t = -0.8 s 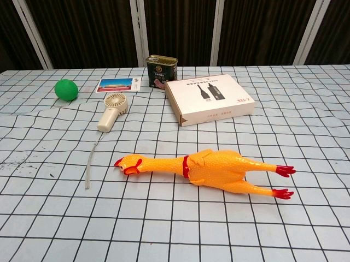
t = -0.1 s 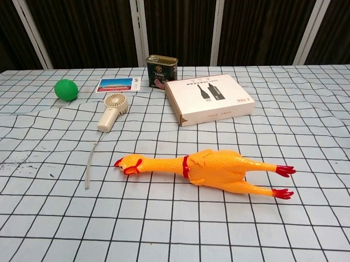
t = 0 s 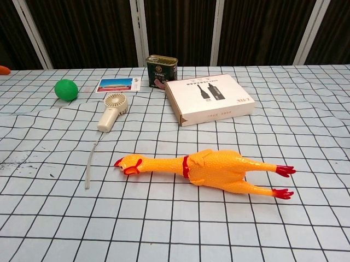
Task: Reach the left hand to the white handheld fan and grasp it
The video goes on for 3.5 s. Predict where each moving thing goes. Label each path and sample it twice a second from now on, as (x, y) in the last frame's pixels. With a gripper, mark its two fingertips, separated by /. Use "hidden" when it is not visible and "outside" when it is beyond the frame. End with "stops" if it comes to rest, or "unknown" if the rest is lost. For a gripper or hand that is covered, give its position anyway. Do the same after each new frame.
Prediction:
gripper with orange fingertips: (10, 71)/(0, 101) (89, 97)/(69, 116) (104, 100)/(87, 119) (110, 104)/(95, 122) (110, 107)/(95, 126) (111, 108)/(95, 129) (101, 81)/(86, 116) (91, 54)/(77, 103)

